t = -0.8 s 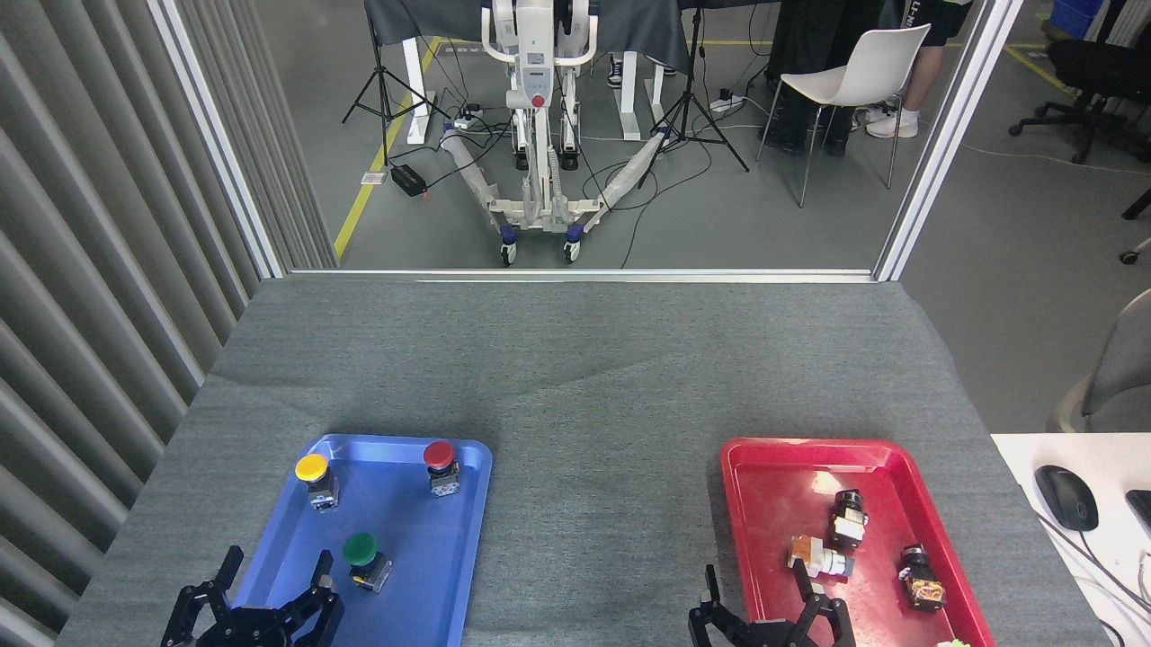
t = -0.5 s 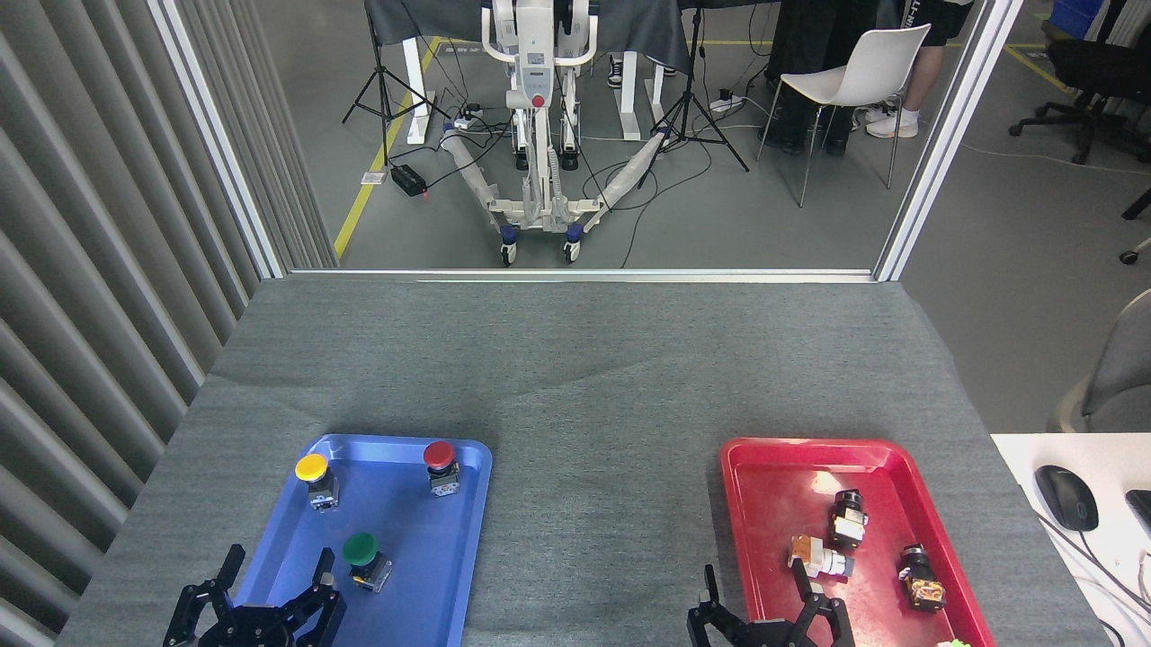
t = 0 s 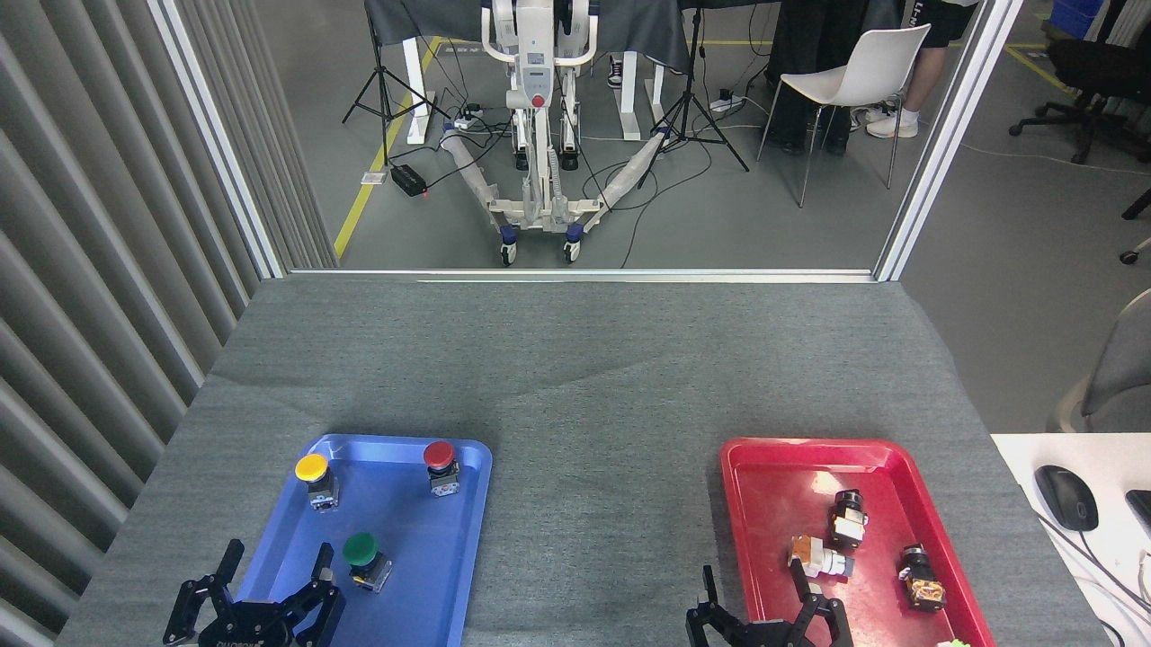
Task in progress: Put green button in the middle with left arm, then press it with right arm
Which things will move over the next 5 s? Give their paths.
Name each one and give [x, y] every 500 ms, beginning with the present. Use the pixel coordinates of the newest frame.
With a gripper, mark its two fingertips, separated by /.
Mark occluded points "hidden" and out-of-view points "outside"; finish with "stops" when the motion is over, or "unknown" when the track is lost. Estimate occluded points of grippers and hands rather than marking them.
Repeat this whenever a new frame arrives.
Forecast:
green push button: [367, 559] [367, 559] [367, 559] [367, 559] [367, 559] [367, 559] [366, 559] [422, 530] [559, 512] [608, 534] [603, 539]
robot's left gripper: [238, 535]/[321, 537] [240, 535]/[322, 537] [248, 538]/[329, 542] [268, 540]/[346, 547] [274, 542]/[350, 550] [314, 554]/[381, 566] [363, 547]/[382, 551] [401, 517]/[401, 517] [602, 498]/[602, 498] [603, 510]/[631, 537] [589, 502]/[639, 548]

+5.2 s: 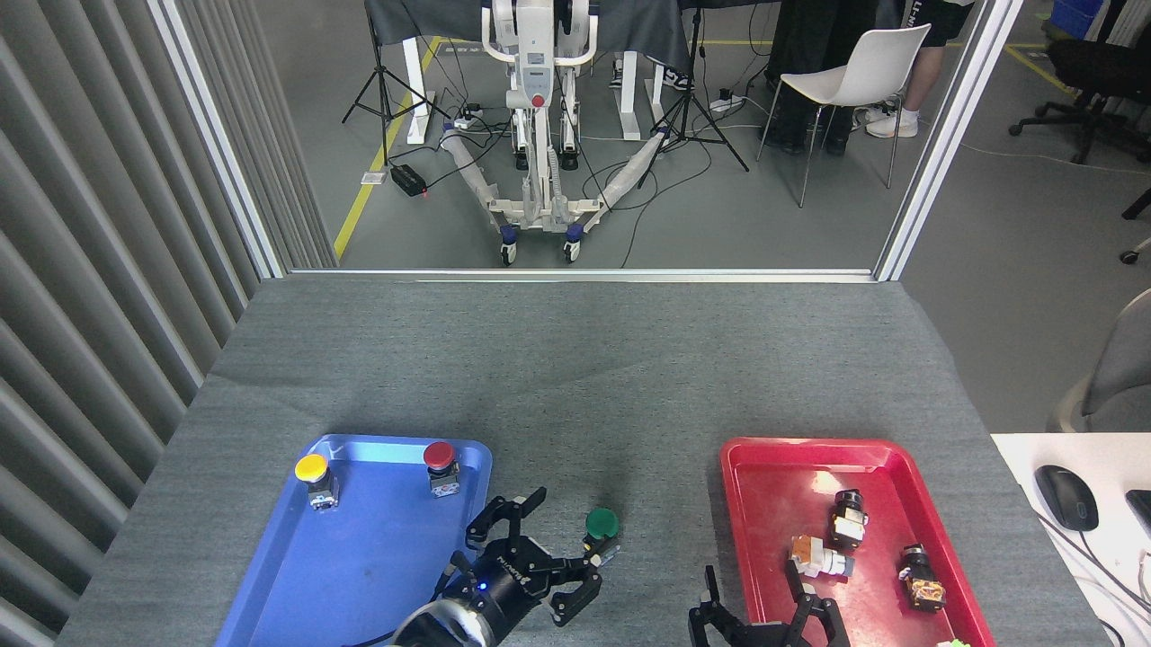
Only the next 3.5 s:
robot's left gripper: [539, 484]/[598, 525] [324, 513]/[403, 513] [314, 523]/[392, 520] [313, 526]/[391, 522] [308, 524]/[389, 519] [293, 543]/[375, 537] [297, 535]/[378, 530] [306, 532]/[387, 526]
robot's right gripper: [773, 556]/[721, 560] [690, 536]/[690, 536] [629, 508]/[629, 508] [601, 505]/[601, 505] [607, 516]/[607, 516] [696, 488]/[621, 499] [766, 543]/[689, 552] [777, 559]/[698, 566]

